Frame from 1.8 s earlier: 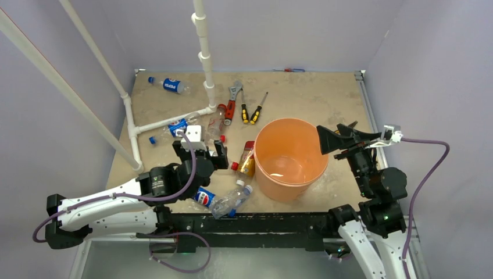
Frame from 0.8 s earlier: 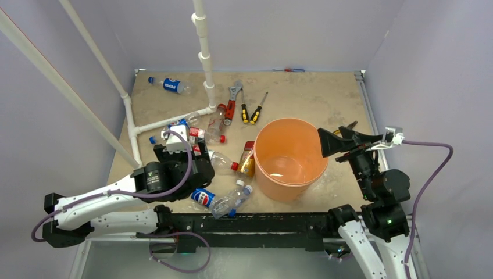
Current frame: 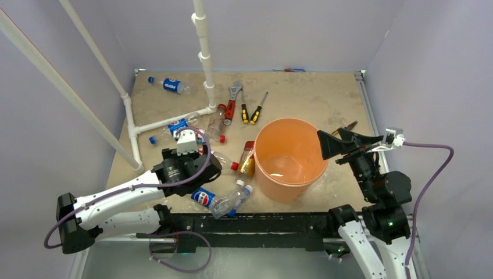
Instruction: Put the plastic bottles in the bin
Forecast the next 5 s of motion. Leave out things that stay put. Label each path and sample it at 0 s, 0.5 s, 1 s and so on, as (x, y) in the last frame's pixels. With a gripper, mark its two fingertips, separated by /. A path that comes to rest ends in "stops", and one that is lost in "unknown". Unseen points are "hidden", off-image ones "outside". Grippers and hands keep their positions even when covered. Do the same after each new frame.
large clear bottle with white cap and blue-orange label: hidden hidden hidden hidden hidden hidden (226, 156) (228, 165) stops
robot's left gripper: (177, 160)/(203, 156) (184, 166)/(209, 163) (185, 171)/(207, 167) (187, 168)/(205, 163) (189, 161)/(201, 158) (205, 141)/(216, 145) (223, 154)/(231, 163) (225, 161)/(231, 172) (225, 161)/(231, 172) (225, 160)/(231, 171) (221, 160)/(230, 174)
robot's right gripper: (319, 129)/(338, 127) (319, 130)/(338, 128) (319, 131)/(338, 129) (319, 131)/(338, 129) (321, 130)/(340, 127) (295, 118)/(307, 104) (249, 121)/(254, 104) (227, 140)/(230, 121) (214, 147)/(218, 129) (209, 152)/(214, 138) (209, 147)/(210, 144)

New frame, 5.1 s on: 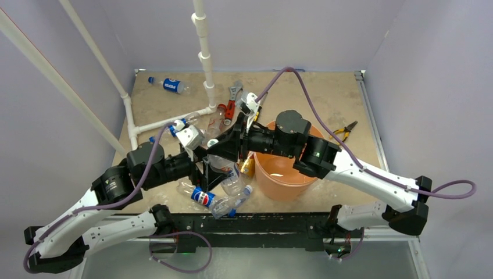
large clear bottle with white cap and blue-orange label: (226, 167) (233, 166) (231, 163) (229, 160) (228, 158) (229, 159) (230, 162) (230, 164) (231, 164) (243, 162) (291, 136)
robot's left gripper: (216, 155)/(230, 173) (212, 153)/(224, 175) (213, 153)/(222, 179) (228, 152)/(236, 176) (236, 162)/(238, 169) (233, 168)/(236, 178) (234, 169)/(236, 180) (233, 169)/(236, 180) (233, 169)/(236, 180) (227, 158)/(236, 183) (210, 145)/(225, 165)
robot's right gripper: (209, 147)/(211, 142) (232, 143)/(234, 137) (235, 139)/(236, 133) (230, 133)/(232, 128) (235, 131)/(237, 127) (247, 143)/(253, 122) (229, 153)/(238, 139) (238, 153)/(245, 141) (237, 149)/(241, 141) (250, 145)/(253, 140) (327, 119)/(329, 115)

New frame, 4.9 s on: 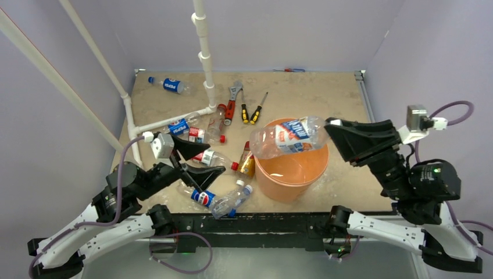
large clear bottle with white cap and blue-orange label: (291, 137) (290, 126) (283, 139) (273, 149) (273, 144) (270, 152) (270, 156) (268, 160) stops
robot's left gripper: (211, 145)/(225, 166) (196, 140)/(213, 155) (200, 144)/(217, 154) (205, 149)/(222, 158) (207, 151)/(223, 160) (211, 157)/(227, 165) (212, 157)/(227, 166) (212, 158)/(227, 166) (213, 158)/(229, 166) (219, 157)/(235, 165) (221, 159)/(236, 167)
robot's right gripper: (323, 122)/(325, 117) (309, 110)/(316, 109) (288, 123)/(296, 122) (272, 136)/(280, 134) (273, 129)/(280, 128) (268, 137)/(275, 135) (265, 140)/(275, 138) (262, 130)/(281, 127) (286, 117)/(310, 115) (302, 128)/(327, 131) (309, 129)/(332, 133)

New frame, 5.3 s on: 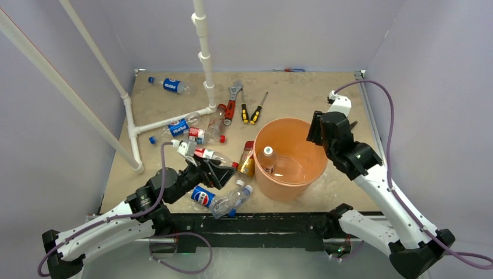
orange bin: (290, 160) (290, 150) (290, 131) (310, 110) (313, 106) stops
large clear bottle with white cap and blue-orange label: (268, 160) (277, 150) (297, 131) (315, 122) hidden hidden hidden hidden hidden hidden hidden
bottle with gold and red label: (246, 162) (242, 160) (232, 156) stops
clear bottle with red cap and red label: (213, 158) (207, 159) (194, 161) (196, 157) stops
robot's left gripper: (222, 161)/(236, 168) (223, 161)/(238, 168) (224, 162)/(238, 169) (217, 160)/(232, 166) (214, 160)/(229, 166) (213, 160)/(229, 166) (211, 161)/(229, 165) (195, 164)/(216, 162) (206, 162)/(229, 160) (219, 152)/(243, 148) (213, 152)/(235, 146)
robot's right gripper: (312, 128)/(325, 129) (313, 128)/(314, 128) (326, 120)/(327, 120) (349, 105)/(350, 105) (352, 105)/(353, 105) (339, 97)/(348, 102) (335, 77)/(357, 90) (292, 135)/(304, 126) (289, 155)/(299, 142) stops

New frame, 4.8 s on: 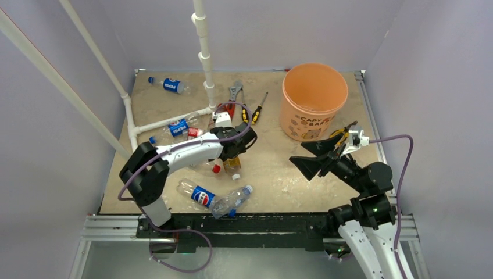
bottle with gold and red label: (229, 156) (227, 155) (229, 155) (224, 141) (219, 127) (212, 118) (211, 115) (209, 115) (212, 116) (234, 125) (259, 140)
robot's left gripper: (212, 153)/(235, 148) (214, 153)/(235, 147) (219, 154)/(234, 150) (215, 135)/(229, 128) (217, 124)/(224, 117) (205, 113)/(209, 106) (207, 113)/(211, 106) (205, 113)/(209, 107) (207, 114)/(210, 107) (186, 119)/(205, 116) (205, 113)/(224, 138)
robot's right gripper: (291, 156)/(301, 142) (291, 156)/(301, 142) (292, 155)/(303, 141) (291, 148)/(298, 130) (247, 117)/(258, 103) (235, 155)/(247, 142) (231, 147)/(241, 136) (226, 145)/(233, 138) (225, 144)/(229, 141) (259, 140)/(264, 136) (278, 154)/(285, 150)

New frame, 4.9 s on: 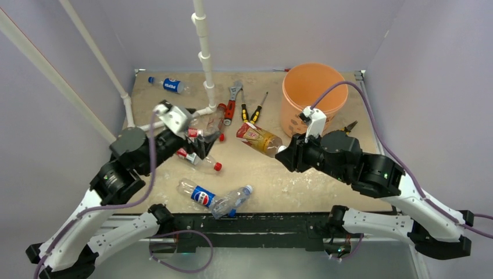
bottle with gold and red label: (260, 139) (249, 143) (249, 144) (250, 146) (250, 147) (247, 150) (246, 148) (246, 148) (244, 150) stops
robot's left gripper: (198, 109)/(221, 131) (248, 135)/(248, 165) (248, 134)/(247, 165) (249, 134)/(248, 162) (251, 139)/(251, 158) (252, 141)/(255, 161) (259, 149)/(263, 164) (256, 149)/(260, 164) (253, 152)/(258, 166) (250, 153)/(256, 168) (249, 155)/(255, 169)
robot's right gripper: (277, 153)/(284, 150) (267, 155)/(273, 150) (260, 155)/(265, 148) (266, 153)/(271, 146) (268, 155)/(273, 147) (289, 151)/(303, 127) (270, 140)/(282, 122) (247, 133)/(260, 118) (236, 128)/(247, 117) (239, 130)/(246, 124) (237, 134)/(246, 125)

